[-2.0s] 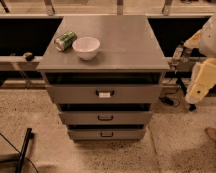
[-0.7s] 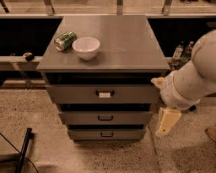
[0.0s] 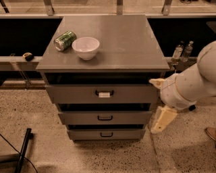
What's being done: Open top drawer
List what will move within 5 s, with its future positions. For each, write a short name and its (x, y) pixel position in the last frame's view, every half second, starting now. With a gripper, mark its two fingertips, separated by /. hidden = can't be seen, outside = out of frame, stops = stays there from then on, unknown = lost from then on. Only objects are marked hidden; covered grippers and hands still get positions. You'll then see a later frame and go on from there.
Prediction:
gray drawer with white-taped handle: (104, 86) (104, 86) (104, 86) (104, 86) (104, 86) (104, 86) (104, 86) (104, 88) (104, 92) stops
white gripper with tan fingers: (150, 81)/(153, 131) (135, 83)/(141, 129) (126, 84)/(133, 125) (126, 82)/(133, 119) (127, 81)/(134, 113) (129, 81)/(135, 110) (131, 83)/(135, 106) (133, 86)/(138, 109) (134, 93)/(140, 119) (135, 94)/(144, 125) (135, 90)/(145, 126)

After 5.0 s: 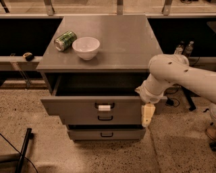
gray drawer with white-taped handle: (104, 94) (104, 94) (104, 97) (104, 99) (104, 100) (104, 110) (104, 117) stops
white gripper with tan fingers: (135, 90)/(145, 126) (132, 94)/(143, 129) (128, 101)/(140, 135) (128, 105)/(140, 135) (129, 106)/(143, 146) (134, 125)/(150, 161) (135, 116)/(154, 165) (136, 115)/(145, 137) (137, 120)/(138, 121) (137, 120)/(139, 122) (137, 121)/(139, 123)

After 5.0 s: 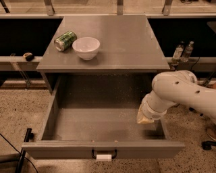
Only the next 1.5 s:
gray drawer with white-taped handle: (104, 118) (104, 119) (104, 121) (104, 122)
white gripper with tan fingers: (137, 121)/(139, 123) (137, 130)/(139, 131) (137, 138)/(138, 140) (137, 144)/(138, 146)

